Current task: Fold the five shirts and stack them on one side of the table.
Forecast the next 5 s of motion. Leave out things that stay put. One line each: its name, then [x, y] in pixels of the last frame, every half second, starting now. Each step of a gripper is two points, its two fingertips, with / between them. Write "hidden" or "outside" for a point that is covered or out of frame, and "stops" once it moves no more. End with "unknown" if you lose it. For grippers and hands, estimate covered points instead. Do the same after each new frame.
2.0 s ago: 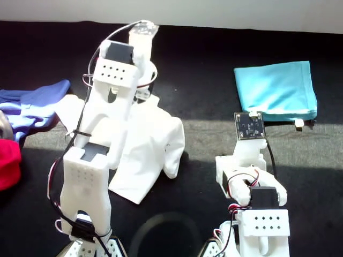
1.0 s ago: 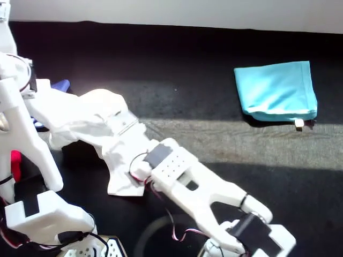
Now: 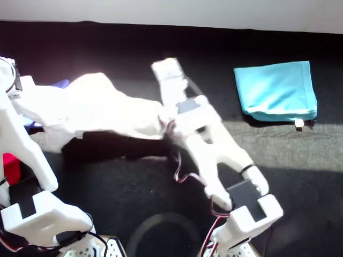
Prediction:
white printed T-shirt: [90, 110] [135, 91] [171, 87] [155, 108] [144, 111] [135, 110] [131, 108] stops
left gripper: [13, 94]/[18, 94] [41, 81]/[47, 80] [58, 80]/[64, 78] [69, 111]/[74, 109] [60, 116]/[65, 114] [49, 107]/[54, 105] [40, 102]/[45, 100] stops
right gripper: [160, 123]/[165, 120] [222, 60]/[227, 59] [266, 16]/[272, 15] [221, 46]/[227, 45] [195, 72]/[205, 69] [161, 110]/[178, 101] [138, 146]/[151, 137] [143, 152]/[150, 147] [153, 143]/[161, 138] [141, 148]/[156, 139] [126, 154]/[141, 144]

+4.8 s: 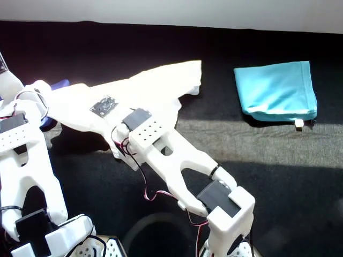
white printed T-shirt: [131, 108] [131, 108] [130, 109] [135, 109] [141, 112] [146, 115] [146, 116] [145, 117] [146, 115] [147, 113] [148, 110]
left gripper: [40, 102]/[45, 100] [40, 102]/[45, 100] [40, 102]/[45, 100] [46, 129]/[53, 129] [53, 146]/[68, 149] [70, 155]/[91, 161] [88, 163]/[104, 167] [91, 168]/[99, 170] [86, 163]/[92, 164] [79, 155]/[85, 156] [72, 148]/[77, 148]
right gripper: [122, 157]/[138, 147] [131, 148]/[144, 139] [130, 146]/[136, 143] [168, 130]/[173, 127] [202, 121]/[207, 119] [221, 119]/[225, 117] [221, 119]/[225, 117] [221, 119]/[225, 117] [222, 116]/[226, 114] [223, 111]/[227, 109] [224, 107]/[229, 105]

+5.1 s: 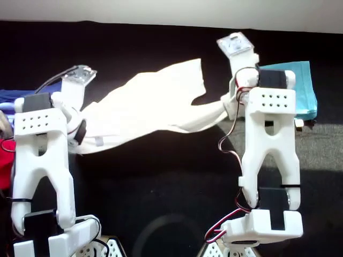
white printed T-shirt: [148, 110] [155, 126] [162, 142] [165, 138] [160, 129] [159, 123] [159, 130] [159, 138] [160, 146] [161, 151] [162, 152]
left gripper: [71, 146]/[76, 147] [50, 129]/[55, 129] [29, 112]/[34, 112] [18, 87]/[24, 87] [56, 86]/[61, 86] [63, 78]/[68, 78] [68, 91]/[73, 91] [72, 107]/[77, 108] [73, 140]/[78, 141] [75, 168]/[80, 169] [78, 180]/[82, 180]
right gripper: [224, 106]/[229, 104] [252, 99]/[260, 97] [280, 93]/[291, 91] [292, 59]/[306, 57] [239, 52]/[247, 51] [229, 51]/[236, 50] [220, 78]/[226, 77] [215, 104]/[220, 103] [220, 131]/[225, 130] [226, 175]/[231, 174] [229, 186]/[235, 184]

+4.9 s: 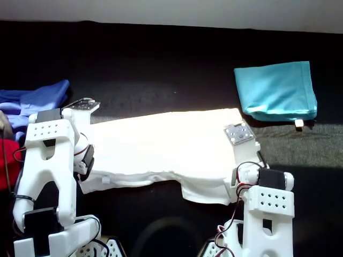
white printed T-shirt: [162, 152] [162, 153] [162, 153] [162, 153] [162, 153] [161, 148] [161, 139] stops
left gripper: [78, 180]/[83, 181] [77, 176]/[82, 177] [75, 171]/[83, 173] [70, 150]/[90, 153] [80, 138]/[94, 139] [86, 133]/[91, 134] [86, 114]/[91, 115] [84, 122]/[89, 123] [82, 138]/[87, 139] [80, 150]/[85, 152] [79, 152]/[84, 153]
right gripper: [229, 187]/[234, 185] [232, 181]/[237, 179] [227, 191]/[237, 188] [236, 168]/[255, 163] [220, 139]/[236, 135] [217, 124]/[223, 123] [214, 108]/[219, 107] [205, 125]/[214, 122] [196, 151]/[209, 146] [187, 175]/[203, 168] [187, 183]/[199, 177]

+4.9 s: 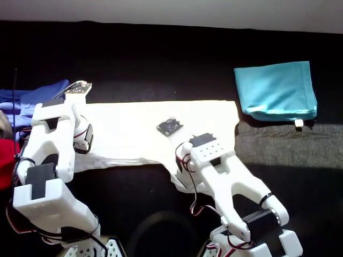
white printed T-shirt: [160, 139] [160, 139] [160, 139] [160, 139] [160, 139] [160, 139] [159, 138] [154, 134] [152, 131] stops
right gripper: [183, 186]/[197, 179] [203, 171]/[208, 169] [202, 156]/[218, 150] [196, 167]/[212, 161] [191, 179]/[206, 171] [185, 190]/[200, 182] [189, 178]/[195, 176] [189, 149]/[194, 147] [193, 116]/[199, 115] [187, 116]/[199, 112] [171, 128]/[185, 123]

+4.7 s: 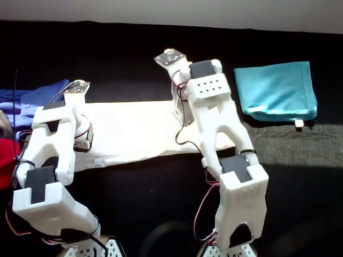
white printed T-shirt: [152, 131] [152, 131] [152, 131] [152, 131] [152, 131] [152, 131] [152, 131] [142, 133] [133, 135] [147, 134] [159, 131]
left gripper: [79, 152]/[84, 153] [79, 152]/[84, 153] [70, 142]/[76, 142] [60, 140]/[73, 138] [59, 142]/[77, 139] [64, 143]/[82, 141] [70, 143]/[85, 141] [68, 144]/[72, 144] [66, 141]/[71, 141] [107, 123]/[112, 124] [156, 122]/[161, 123]
right gripper: [180, 124]/[196, 118] [166, 131]/[177, 126] [178, 119]/[187, 116] [187, 120]/[193, 118] [190, 123]/[196, 121] [190, 123]/[196, 121] [190, 123]/[196, 121] [200, 122]/[206, 120] [221, 145]/[226, 144] [235, 171]/[240, 170] [237, 177]/[243, 177]

